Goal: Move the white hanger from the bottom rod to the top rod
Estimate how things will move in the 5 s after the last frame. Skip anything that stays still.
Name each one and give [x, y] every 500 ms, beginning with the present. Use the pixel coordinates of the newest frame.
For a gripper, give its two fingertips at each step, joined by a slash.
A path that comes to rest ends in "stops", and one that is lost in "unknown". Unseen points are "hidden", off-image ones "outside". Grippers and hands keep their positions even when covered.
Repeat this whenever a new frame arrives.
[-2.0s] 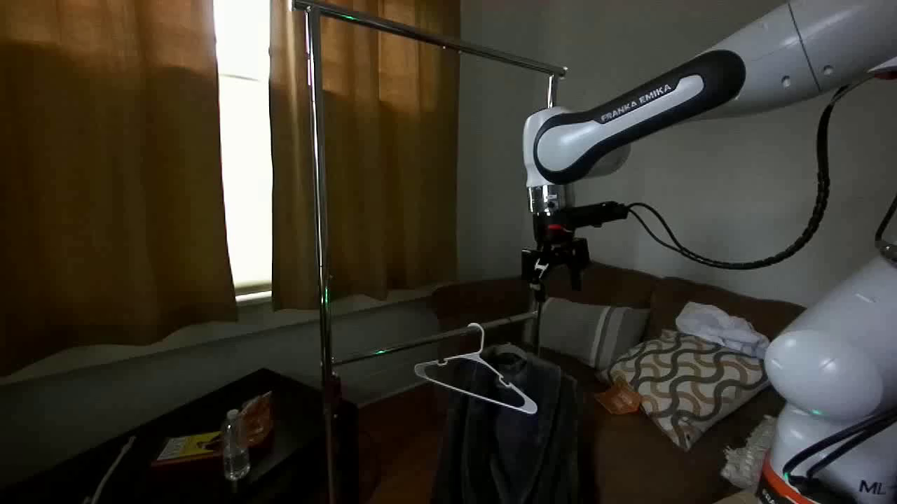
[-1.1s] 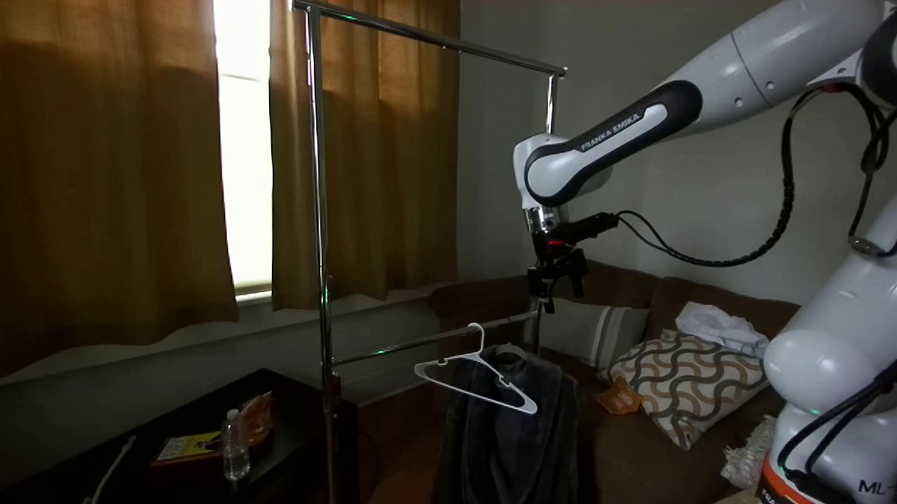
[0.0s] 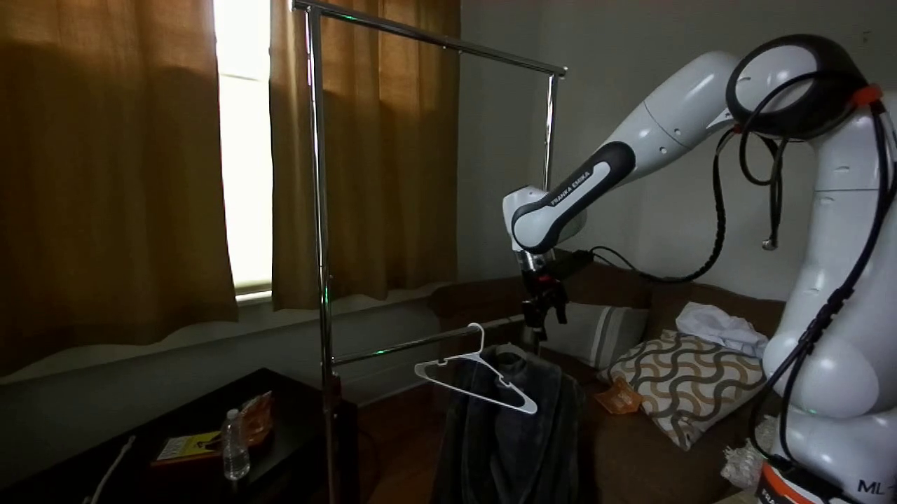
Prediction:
gripper: [562, 324]/[545, 340] [560, 350]/[540, 362] [533, 358]/[514, 368] [527, 357]/[508, 367] [514, 353]/[495, 360] [502, 356]/[484, 361] [491, 367]/[480, 370] [485, 369]/[481, 370] [484, 365]/[472, 368] stops

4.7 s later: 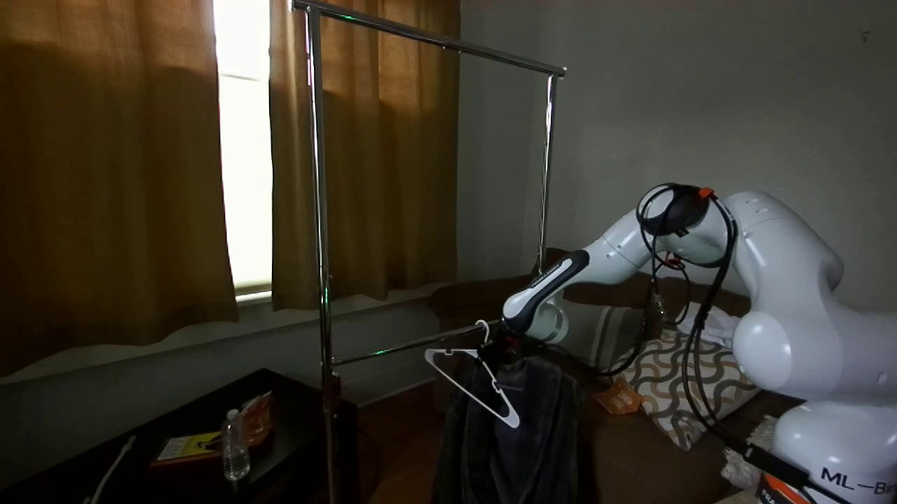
white plastic hanger: [474, 375] [474, 368] [491, 363] [513, 359] [529, 342] [540, 323] [535, 312] [529, 278] [523, 245] [514, 212] [513, 213]
gripper: [478, 365]/[477, 366] [476, 359]/[475, 359] [490, 354]/[489, 354] [512, 352]/[511, 353] [534, 339]/[534, 340] [541, 315]/[540, 316] [533, 306]/[532, 307] [529, 272]/[529, 273] [526, 237]/[525, 238] [516, 200]/[514, 201] [515, 200]/[514, 201]

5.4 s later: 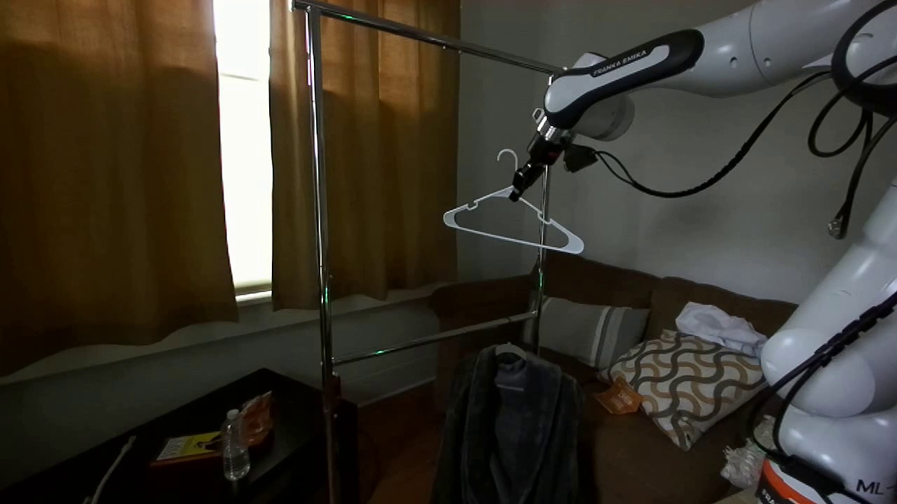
white plastic hanger: [513, 213] [509, 195] [504, 175] [499, 155] [501, 129] [499, 115] [489, 104] [482, 99] [477, 102] stops
gripper: [514, 200]/[513, 201] [510, 182]/[509, 182] [504, 162]/[502, 162] [501, 142]/[498, 142] [506, 114]/[504, 114] [504, 99]/[502, 99] [494, 90]/[492, 90] [488, 81]/[486, 81] [483, 88]/[481, 88] stops

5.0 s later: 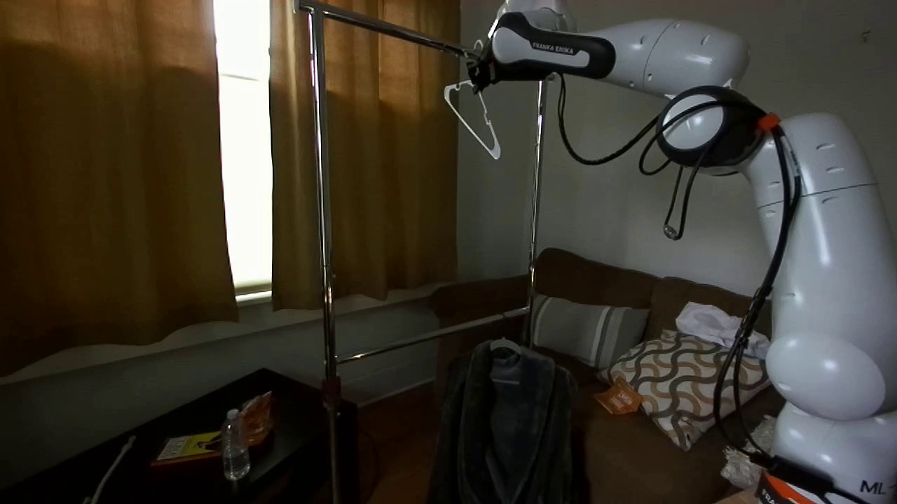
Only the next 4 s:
gripper: [479, 92]/[477, 92] [476, 89]/[474, 89] [482, 100]/[472, 101] [495, 96]/[470, 98] [512, 97]/[484, 101] [529, 118]/[501, 120] [533, 135]/[505, 135] [540, 145]/[512, 146] [554, 125]/[526, 126]

